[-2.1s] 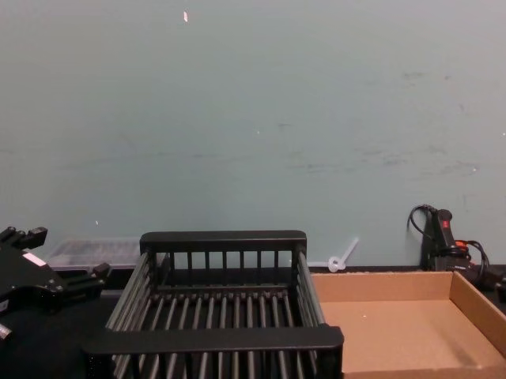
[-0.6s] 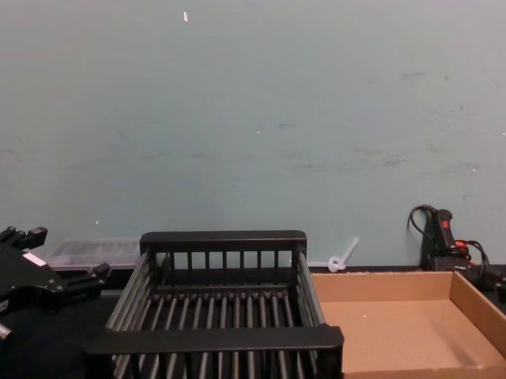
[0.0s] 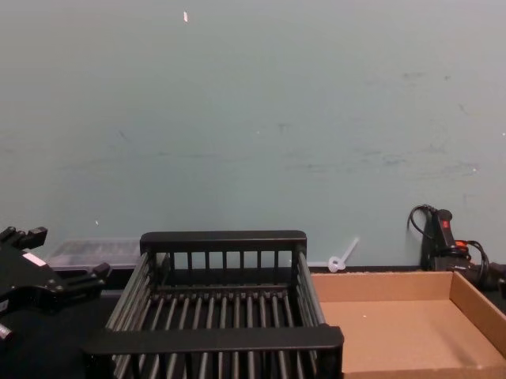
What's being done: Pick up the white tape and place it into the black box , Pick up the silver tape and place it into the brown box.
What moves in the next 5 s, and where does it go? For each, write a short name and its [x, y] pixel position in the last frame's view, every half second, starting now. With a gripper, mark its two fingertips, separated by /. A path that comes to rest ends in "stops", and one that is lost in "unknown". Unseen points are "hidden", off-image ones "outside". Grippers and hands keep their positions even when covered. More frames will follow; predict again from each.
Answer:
robot's right gripper: [494, 263]/outside [501, 269]/outside outside outside outside outside outside outside outside outside outside

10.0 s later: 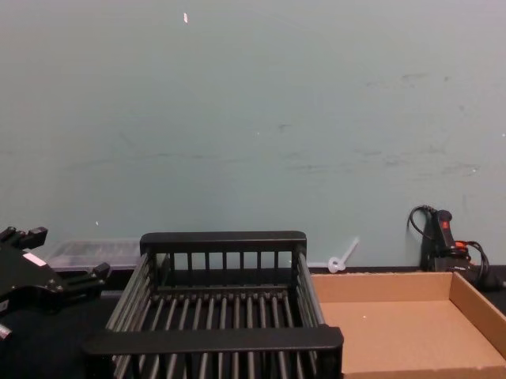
silver tape roll: hidden hidden [504, 322] [492, 321] [480, 319] [473, 322] [474, 333] [476, 343] stops
robot's right gripper: outside outside outside outside [482, 296]/[491, 291] [481, 295]/[490, 290] [472, 298]/[494, 286] [462, 304]/[504, 282] [461, 305]/[504, 282] [463, 299]/outside [468, 304]/outside

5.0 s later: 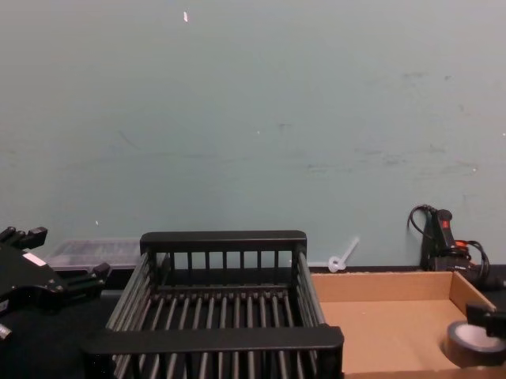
robot's right gripper: [468, 304]/outside [454, 345]/[497, 317] outside/[472, 349] outside outside outside outside outside stops

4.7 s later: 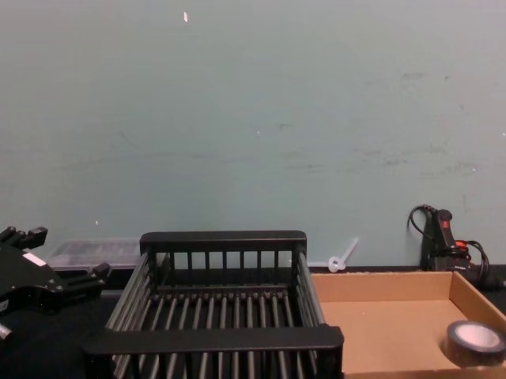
white tape roll: hidden hidden hidden hidden hidden hidden hidden hidden hidden [416, 326] [387, 303]
robot's right gripper: outside outside outside outside outside outside outside outside [445, 320]/[447, 318] [436, 277]/[439, 274] [408, 256]/[411, 253]

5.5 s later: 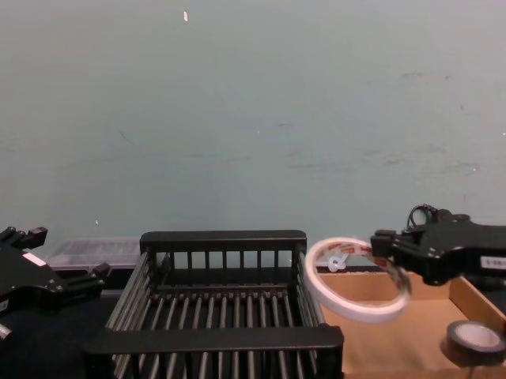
white tape roll: [357, 280] [323, 277] [289, 274] [255, 271] [254, 270] [253, 302] [252, 345] stops
robot's right gripper: [374, 238]/[376, 236] [333, 229]/[336, 227] [292, 226]/[294, 224] [271, 232]/[274, 230] [269, 230]/[272, 228] [263, 234]/[273, 225] [254, 241]/[278, 220] [250, 245]/[283, 216] [252, 243]/[285, 215] [299, 210]/[342, 186] [391, 204]/[443, 182]

